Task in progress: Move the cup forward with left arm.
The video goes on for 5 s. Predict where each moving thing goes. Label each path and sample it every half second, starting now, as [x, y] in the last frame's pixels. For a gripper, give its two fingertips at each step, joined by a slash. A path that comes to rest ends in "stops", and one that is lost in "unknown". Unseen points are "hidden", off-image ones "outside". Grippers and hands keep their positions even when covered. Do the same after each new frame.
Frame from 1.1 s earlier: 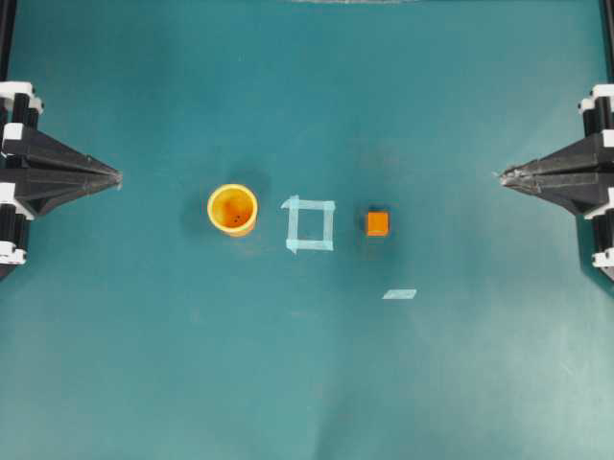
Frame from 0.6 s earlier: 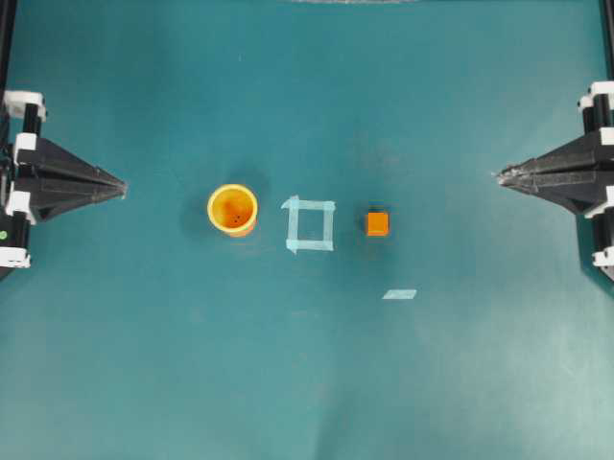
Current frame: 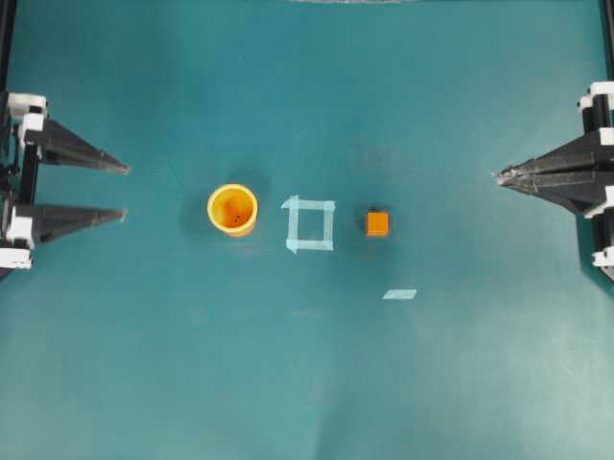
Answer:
orange-yellow plastic cup: [232, 210] [232, 210] [232, 210] [232, 210] [236, 209] [241, 208] [242, 216] [239, 253] [230, 320] [218, 389] [214, 427]
robot's left gripper: [139, 152]/[135, 217] [184, 148]/[183, 223] [234, 167]/[233, 235] [228, 169]/[229, 233] [251, 173]/[252, 234] [263, 174]/[264, 235] [266, 192]/[265, 241] [266, 227]/[259, 280] [266, 296]/[248, 351] [252, 375]/[224, 428] [252, 411]/outside

